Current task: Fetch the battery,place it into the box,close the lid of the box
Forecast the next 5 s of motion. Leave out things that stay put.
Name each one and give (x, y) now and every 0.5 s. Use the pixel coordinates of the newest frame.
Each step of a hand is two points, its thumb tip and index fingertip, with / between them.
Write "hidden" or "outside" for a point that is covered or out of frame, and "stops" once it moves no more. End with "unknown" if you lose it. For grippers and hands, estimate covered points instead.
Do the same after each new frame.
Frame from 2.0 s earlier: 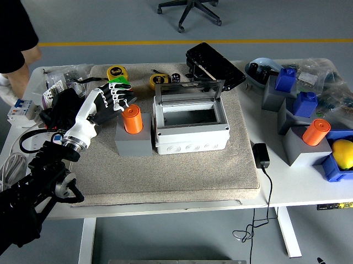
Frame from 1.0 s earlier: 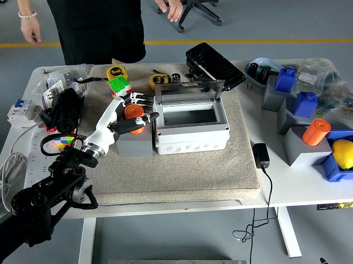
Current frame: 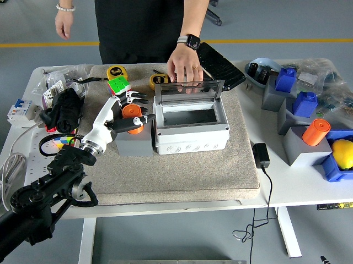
orange cylindrical battery: (133, 119) (133, 120) (134, 120) (136, 120) (150, 115) (180, 113) (196, 111) (193, 108) (184, 115) (186, 118) (199, 117)
left robot hand: (155, 116)/(146, 95) (158, 119)/(149, 101) (156, 115)/(145, 106) (158, 109)/(147, 106) (174, 108)/(163, 103) (206, 118)/(199, 104) (220, 121)/(218, 103) (214, 122)/(213, 102) (218, 125)/(213, 102) (229, 122)/(219, 100) (242, 107)/(230, 90)
right robot hand: (322, 257)/(337, 263) (322, 256)/(337, 263) (322, 255)/(337, 263) (323, 254)/(339, 263) (324, 254)/(340, 263) (326, 254)/(341, 263) (326, 254)/(342, 263) (326, 253)/(342, 263) stops
human hand (bead bracelet) on the left: (68, 36)/(66, 40) (62, 47)/(61, 52) (60, 49)/(59, 53) (63, 51)/(62, 55) (66, 53)/(65, 57) (67, 54)/(65, 59) stops
human hand (wristwatch) on the right: (173, 81)/(180, 91) (173, 84)/(184, 95) stops

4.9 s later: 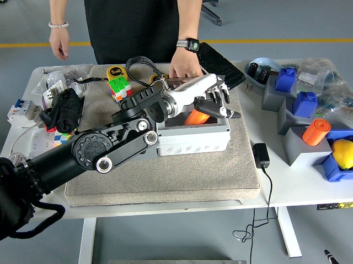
orange cylindrical battery: (197, 117) (203, 119) (204, 122) stops
tinted transparent box lid: (189, 90) (189, 90) (189, 90) (190, 91) (192, 102) (193, 111) (193, 116) stops
left robot hand: (240, 116)/(228, 98) (248, 75)/(236, 57) (235, 89)/(226, 67) (228, 95)/(218, 74) (234, 109)/(225, 89) (238, 115)/(229, 96) (221, 86)/(213, 72) (132, 43)/(135, 49) (87, 42)/(91, 49) (78, 45)/(80, 50) (78, 44)/(78, 49)
human hand (bead bracelet) on the left: (67, 56)/(65, 61) (67, 56)/(66, 61) (68, 56)/(66, 61) (68, 57)/(67, 61) (67, 57)/(66, 62) (71, 51)/(70, 56) (78, 30)/(76, 34) outside outside outside outside

